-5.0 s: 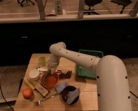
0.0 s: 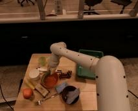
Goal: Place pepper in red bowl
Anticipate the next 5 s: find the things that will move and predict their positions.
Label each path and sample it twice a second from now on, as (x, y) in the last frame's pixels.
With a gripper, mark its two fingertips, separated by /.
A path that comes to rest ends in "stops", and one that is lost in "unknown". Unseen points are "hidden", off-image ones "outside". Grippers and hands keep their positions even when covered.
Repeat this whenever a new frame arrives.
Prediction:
green pepper: (45, 77) (45, 77) (45, 77) (45, 77) (46, 77) (50, 78) stops
robot's right gripper: (50, 74)/(48, 72) (50, 74)/(47, 72) (50, 74)/(48, 72) (52, 76)/(46, 70) (54, 77)/(45, 68) (55, 77)/(46, 67) (56, 76)/(46, 67) stops

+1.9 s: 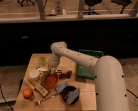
green pepper: (45, 77) (50, 78) stops

